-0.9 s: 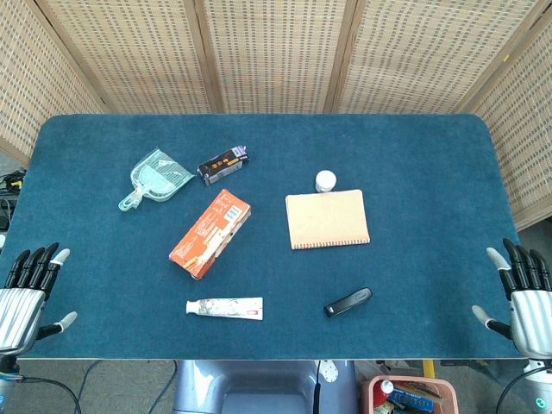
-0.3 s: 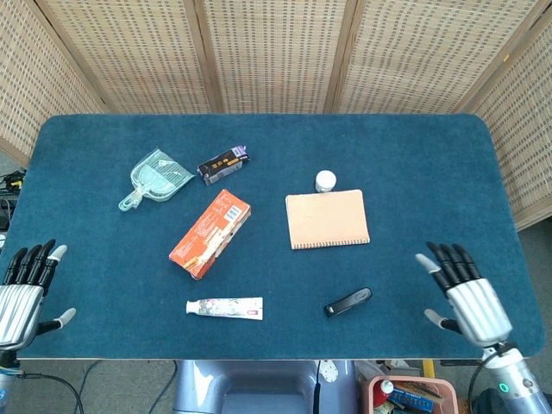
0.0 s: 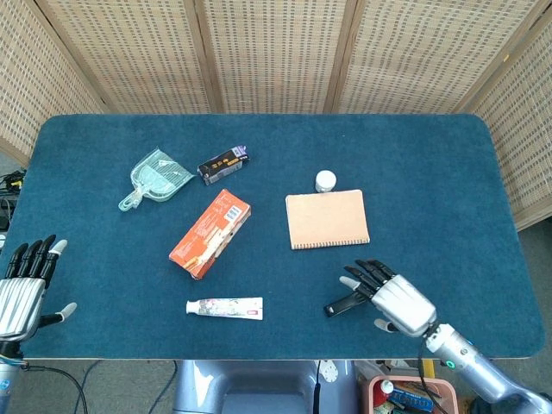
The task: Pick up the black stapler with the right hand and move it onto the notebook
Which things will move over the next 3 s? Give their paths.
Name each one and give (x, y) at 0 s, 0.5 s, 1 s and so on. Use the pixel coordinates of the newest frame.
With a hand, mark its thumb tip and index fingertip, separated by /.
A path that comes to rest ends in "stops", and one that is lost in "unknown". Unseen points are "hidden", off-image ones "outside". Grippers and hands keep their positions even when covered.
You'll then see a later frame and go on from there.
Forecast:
black stapler: (348, 302) (348, 302) (348, 298) (339, 251) (330, 227) (325, 218) (325, 218)
left robot hand: (76, 304)/(66, 241) (75, 304)/(66, 240) (75, 304)/(66, 240) (74, 299)/(64, 235) (70, 294)/(58, 230) stops
right robot hand: (375, 322)/(341, 279) (341, 315)/(321, 295) (337, 308)/(323, 293) (335, 264)/(320, 245) (327, 238)/(311, 217) (323, 225)/(304, 197) (325, 223)/(301, 186)

